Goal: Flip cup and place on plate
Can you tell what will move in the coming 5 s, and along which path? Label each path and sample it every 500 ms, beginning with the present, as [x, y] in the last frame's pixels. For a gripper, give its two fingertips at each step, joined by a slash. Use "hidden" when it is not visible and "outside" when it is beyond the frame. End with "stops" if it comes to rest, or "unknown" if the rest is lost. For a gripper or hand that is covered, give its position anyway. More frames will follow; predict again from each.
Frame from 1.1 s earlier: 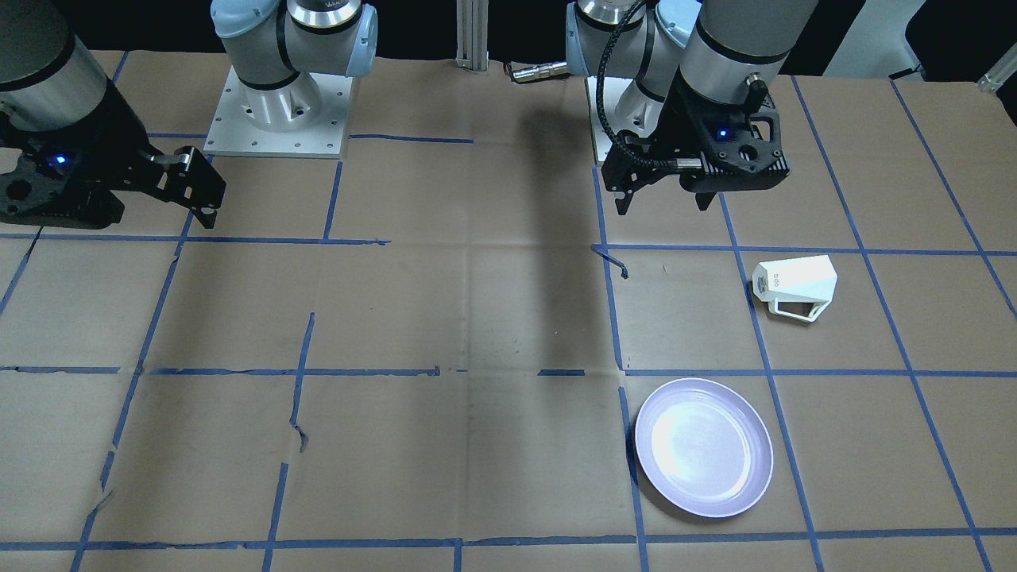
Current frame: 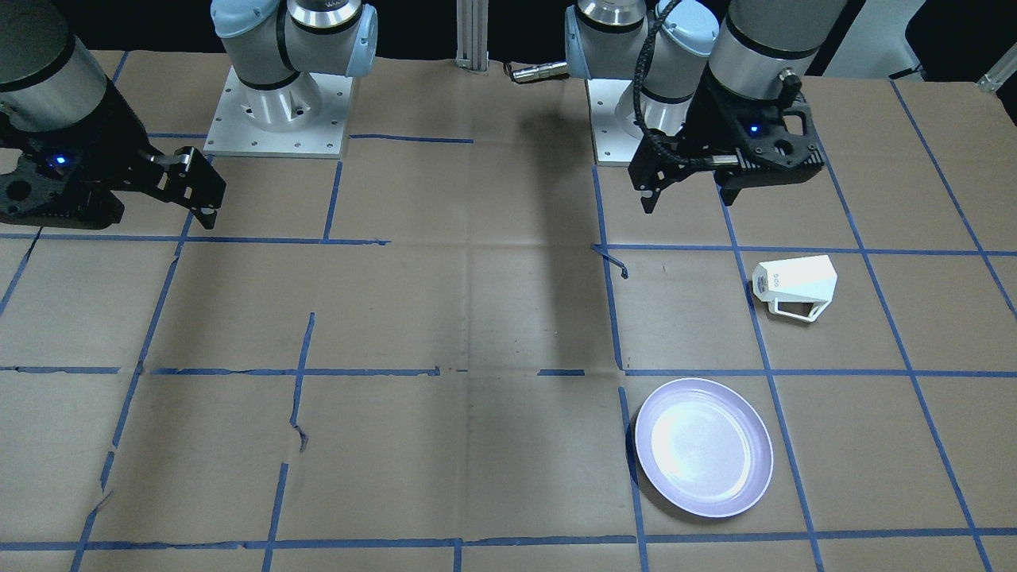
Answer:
white angular cup with handle: [796, 284] [796, 284] [796, 284] [796, 284] [796, 284] [796, 284] [796, 284] [796, 286] [801, 285] [819, 269] [834, 260]
robot's left gripper: [723, 202]/[651, 208] [833, 211]/[763, 216] [953, 191]/[888, 185] [969, 174]/[913, 159] [936, 217]/[901, 193] [881, 259]/[869, 231] [831, 280]/[838, 248] [812, 286]/[826, 255] [808, 279]/[815, 266] [819, 270]/[820, 268] [857, 239]/[859, 236]

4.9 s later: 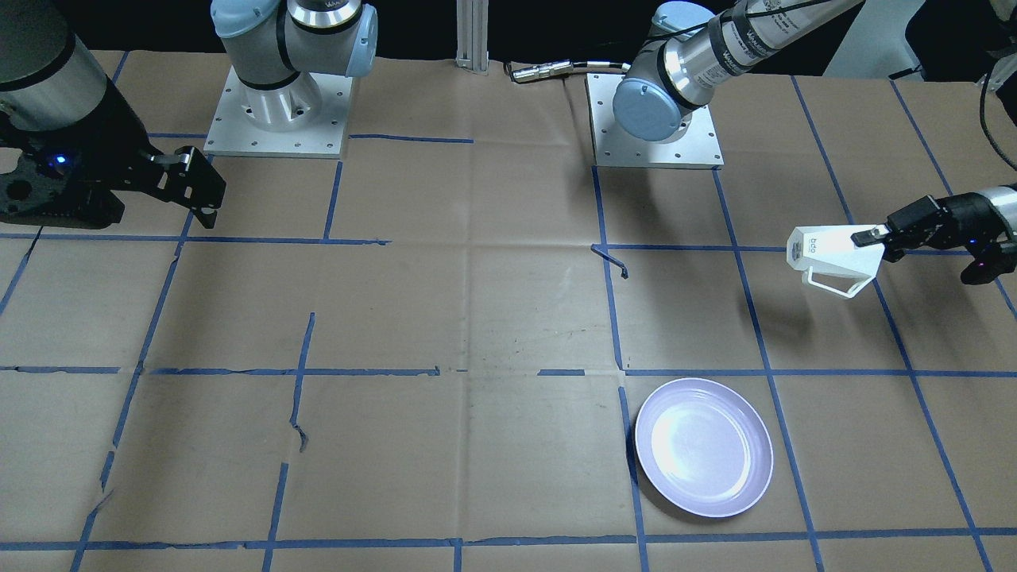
white angular cup with handle: [834, 256] [832, 278] [829, 301] [807, 340] [768, 391] [732, 438] [720, 433] [709, 427] stops
robot's left gripper: [850, 244]/[852, 242] [872, 237]/[873, 235] [851, 284]/[850, 284] [802, 330]/[798, 330] [751, 377]/[747, 377] [706, 436]/[702, 436] [691, 436]/[687, 436] [713, 433]/[675, 437] [746, 360]/[677, 367] [727, 231]/[655, 233] [700, 189]/[627, 189]

